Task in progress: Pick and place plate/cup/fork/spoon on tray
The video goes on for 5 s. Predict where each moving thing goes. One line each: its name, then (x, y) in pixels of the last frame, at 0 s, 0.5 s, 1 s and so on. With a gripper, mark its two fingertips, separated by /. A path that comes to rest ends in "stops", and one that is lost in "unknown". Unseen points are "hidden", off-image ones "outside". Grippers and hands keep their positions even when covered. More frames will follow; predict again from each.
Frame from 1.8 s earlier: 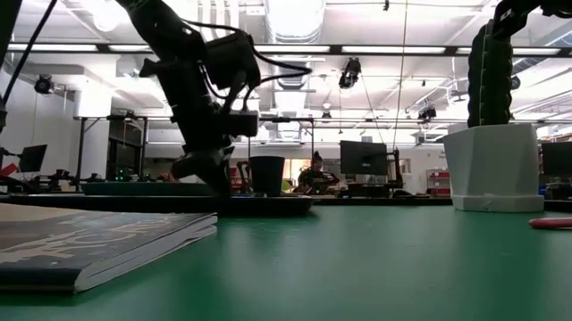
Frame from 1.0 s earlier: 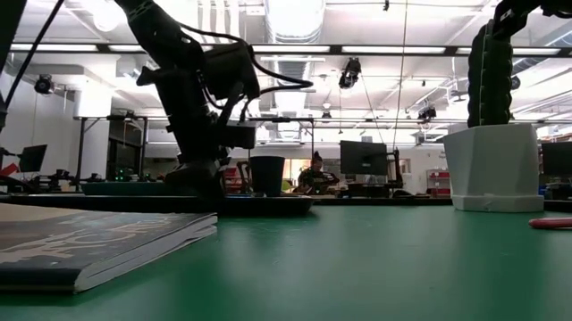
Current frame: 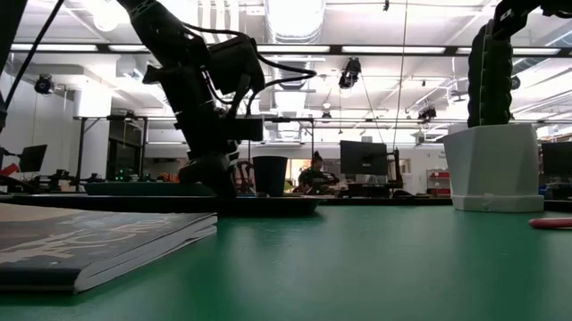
red-handled fork: (561, 223) (561, 223) (561, 223) (561, 223) (561, 223) (561, 223) (561, 223) (559, 223) (556, 218) (509, 138) (380, 88)
left gripper: (234, 202)/(231, 199) (236, 203)/(232, 201) (242, 202)/(239, 199) (270, 140)/(267, 138) (278, 96)/(276, 93) (270, 75)/(269, 72) (265, 77)/(263, 74) (264, 80)/(262, 78) (265, 82)/(263, 78) (271, 77)/(268, 76) (291, 69)/(282, 73)
right gripper: (492, 36)/(497, 34) (492, 36)/(497, 34) (492, 36)/(497, 34) (486, 37)/(491, 35) (465, 48)/(477, 55) (494, 88)/(518, 96) (524, 120)/(561, 125) outside outside (522, 148)/(542, 150) (388, 91)/(395, 95)

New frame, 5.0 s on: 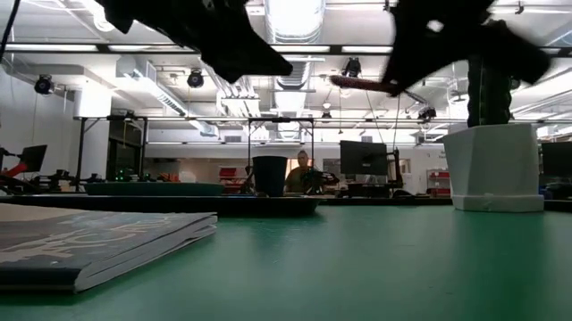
red-handled fork: (380, 88) (344, 94) (341, 91) (337, 88) (332, 79) (312, 54) (298, 24) (294, 12) (287, 10) stops
left gripper: (291, 69)/(282, 73) (292, 81)/(286, 90) (305, 90)/(299, 96) (317, 100)/(312, 102) (317, 100)/(313, 101) (296, 82)/(291, 83) (288, 51)/(284, 52) (290, 33)/(286, 35) (282, 33)/(277, 35) stops
right gripper: (388, 91)/(395, 95) (342, 86)/(351, 99) (339, 84)/(348, 97) (335, 82)/(345, 95) (334, 59)/(348, 77) (356, 24)/(364, 30) (379, 22)/(384, 26) outside (326, 0)/(333, 0) (297, 0)/(304, 0) (285, 0)/(292, 1)

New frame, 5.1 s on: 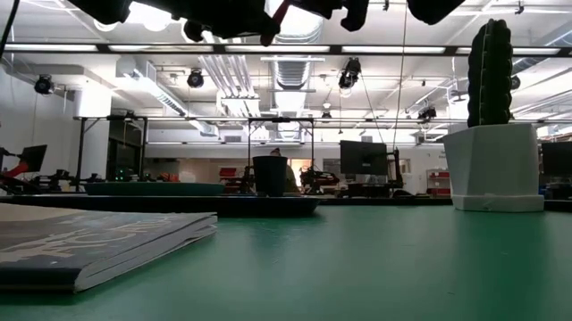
red-handled fork: (282, 8) (280, 8) (285, 15) (290, 55) (290, 110) (290, 169) (291, 187) (292, 190) hidden hidden hidden
left gripper: (279, 29)/(274, 31) (279, 29)/(273, 34) (275, 33)/(270, 37) (238, 16)/(234, 19) (213, 17)/(209, 20) (190, 22)/(187, 26) (184, 21)/(181, 25) stops
right gripper: (282, 0)/(290, 1) (280, 0)/(287, 0) (280, 0)/(290, 1) (279, 47)/(290, 48) (280, 108)/(291, 108) (282, 173)/(291, 172) (282, 193)/(292, 191) (284, 196)/(293, 194) (283, 198)/(295, 197) (280, 196)/(296, 195) (278, 185)/(292, 182)

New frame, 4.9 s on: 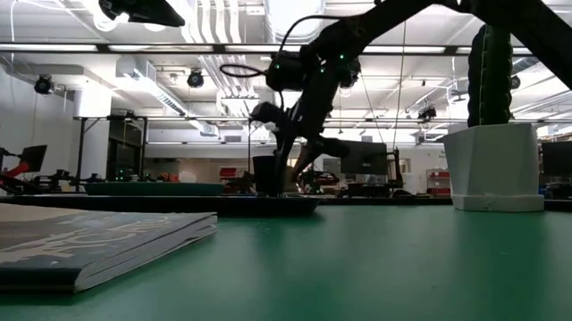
left gripper: (185, 22)/(181, 25) (185, 22)/(181, 26) (185, 22)/(181, 26) (185, 22)/(181, 26) (185, 22)/(181, 26) (185, 22)/(181, 26) (187, 24)/(183, 28) (177, 45)/(174, 49) (148, 52)/(147, 56) (129, 46)/(130, 51) (127, 52)/(130, 56)
right gripper: (275, 185)/(291, 182) (290, 185)/(294, 185) (299, 201)/(304, 200) (297, 203)/(301, 202) (290, 203)/(294, 202) (285, 200)/(290, 199) (294, 168)/(299, 169) (336, 118)/(340, 121) (400, 82)/(403, 86) (436, 65)/(440, 70) (455, 50)/(459, 54)

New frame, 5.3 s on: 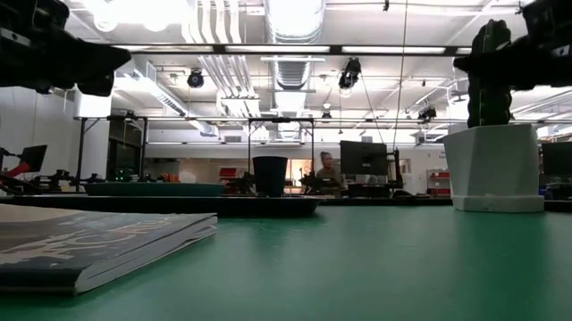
left gripper: (127, 54)/(130, 58) (129, 61)/(130, 64) (130, 68)/(132, 71) (132, 75)/(133, 78) (132, 83)/(134, 87) (133, 91)/(135, 96) (133, 100)/(135, 105) (133, 108)/(135, 112) stops

